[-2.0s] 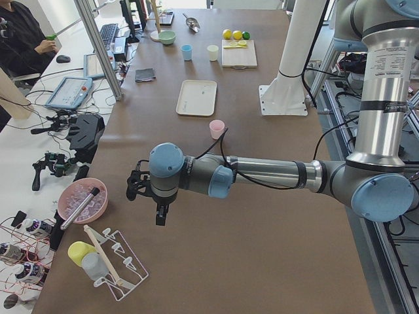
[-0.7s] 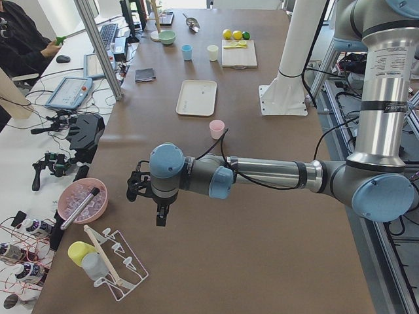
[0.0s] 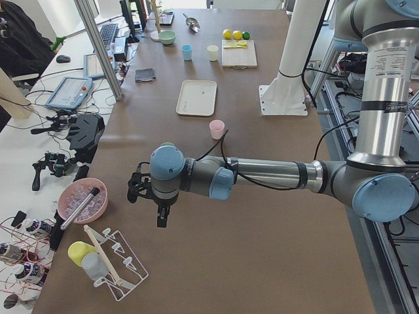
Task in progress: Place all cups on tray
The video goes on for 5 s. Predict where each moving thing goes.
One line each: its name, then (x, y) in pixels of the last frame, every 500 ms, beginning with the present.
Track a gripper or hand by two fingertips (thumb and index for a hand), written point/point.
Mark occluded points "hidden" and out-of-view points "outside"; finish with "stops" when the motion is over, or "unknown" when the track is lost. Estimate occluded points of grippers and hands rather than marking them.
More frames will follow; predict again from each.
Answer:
person's right hand: outside (57, 51)/(56, 55) (61, 53)/(63, 57) (65, 54)/(70, 59) stops
robot's left gripper: (163, 221)/(167, 197) (157, 209)/(164, 186) (154, 189)/(164, 169) (153, 175)/(162, 156) (157, 153)/(163, 135) (180, 128)/(183, 112) (195, 129)/(197, 115) (203, 133)/(206, 119) (208, 136)/(210, 125) (213, 138)/(215, 128) (214, 132)/(214, 131)
robot's right gripper: (212, 6)/(212, 2) (207, 4)/outside (205, 4)/(204, 0) (205, 6)/(204, 3) (203, 11)/(202, 8) (202, 19)/(203, 15) (204, 25)/(204, 21) (205, 29)/(205, 25) stops

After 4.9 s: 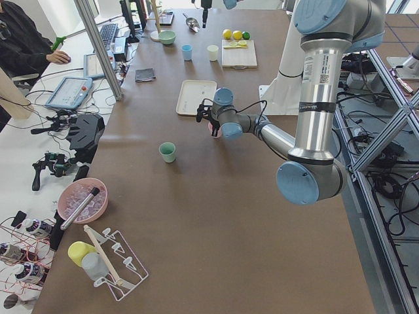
pink cup: (215, 129) (212, 113) (207, 100) (206, 100) (205, 99) (204, 99) (204, 100) stops
cream cup: (213, 53) (213, 53) (213, 53) (213, 53) (213, 53) (211, 51) (209, 49) hidden hidden hidden (205, 84)
person's right hand: (65, 54)/(71, 59) (65, 54)/(71, 59) (65, 54)/(71, 59) (65, 54)/(71, 59) (65, 54)/(71, 59) (66, 54)/(71, 59) (66, 54)/(71, 59) (65, 54)/(70, 58) (64, 54)/(69, 57) (77, 44)/(82, 46) (93, 33)/(99, 32)
robot's left gripper: (214, 133)/(214, 133) (211, 118)/(211, 117) (206, 106)/(206, 105) (205, 104)/(205, 103) (203, 104)/(203, 103) (202, 103)/(202, 102) (202, 105)/(202, 104) (202, 109)/(204, 102) (194, 107)/(197, 94) (173, 119)/(178, 105) (149, 146)/(158, 131)
robot's right gripper: (205, 30)/(205, 26) (206, 34)/(206, 30) (210, 45)/(210, 39) (214, 51)/(214, 46) (213, 51)/(213, 50) (212, 49)/(212, 49) (207, 47)/(207, 47) (204, 49)/(204, 48) (202, 62)/(202, 62) (204, 75)/(204, 74) (205, 80)/(205, 80)

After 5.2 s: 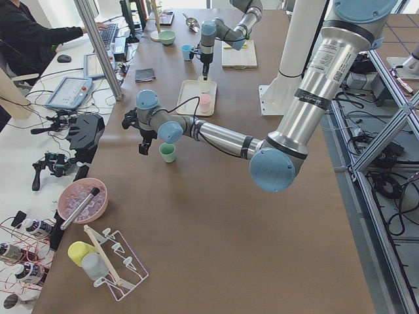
green cup: (168, 152) (168, 152) (168, 152) (168, 152) (168, 147) (168, 129) (169, 112) (170, 98) (170, 95) (170, 95) (176, 96)
person's right hand: (100, 27)/(107, 26) (73, 37)/(79, 39) (54, 43)/(59, 48) stops
robot's left gripper: (146, 154)/(155, 140) (145, 161)/(154, 147) (150, 165)/(158, 150) (159, 162)/(165, 148) (165, 157)/(167, 153) (164, 139)/(164, 139) (164, 111)/(165, 110) (167, 102)/(167, 102) (168, 100)/(168, 100) (168, 100)/(168, 99) (173, 100)/(173, 100)
robot's right gripper: (206, 81)/(206, 81) (205, 81)/(205, 79) (201, 73)/(203, 67) (197, 64)/(200, 58) (191, 54)/(195, 49) (189, 45)/(191, 40) (185, 44)/(186, 38) (186, 48)/(187, 42) (191, 50)/(191, 45) (189, 52)/(189, 52) (186, 48)/(186, 48)

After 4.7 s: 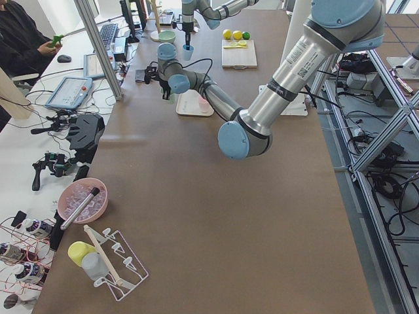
green cup: (170, 95) (179, 97) (187, 99) (188, 100) (188, 101) (188, 101) (188, 101) hidden hidden (188, 101) (188, 101)
blue cup: (188, 52) (186, 54) (185, 56) hidden hidden hidden hidden (188, 82) stops
robot's left gripper: (168, 100)/(168, 99) (178, 101)/(178, 100) (186, 103)/(186, 102) (187, 105)/(188, 99) (176, 104)/(178, 92) (167, 103)/(170, 89) (163, 107)/(167, 93) (160, 127)/(167, 112) (159, 153)/(167, 138) (158, 182)/(168, 165) (159, 198)/(169, 181)
robot's right gripper: (189, 51)/(189, 51) (185, 48)/(185, 48) (187, 55)/(187, 55) (190, 63)/(190, 63) (193, 74)/(193, 74) (192, 80)/(192, 79) (182, 72)/(185, 67) (183, 49)/(186, 44) (192, 30)/(193, 25) (192, 20)/(193, 14) (198, 17)/(198, 11)

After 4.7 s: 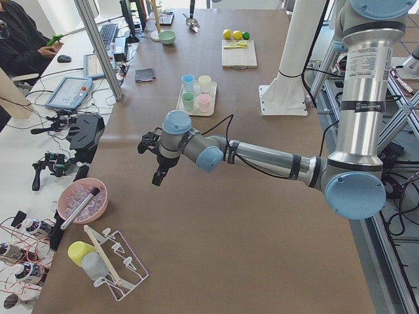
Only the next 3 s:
robot's left gripper: (158, 188)/(169, 171) (160, 201)/(170, 182) (166, 208)/(173, 187) (165, 216)/(172, 194) stops
robot's right gripper: (193, 20)/(194, 13) (200, 15)/(200, 8) (210, 11)/(211, 4) (211, 10)/(211, 4) (205, 10)/(207, 4) stops

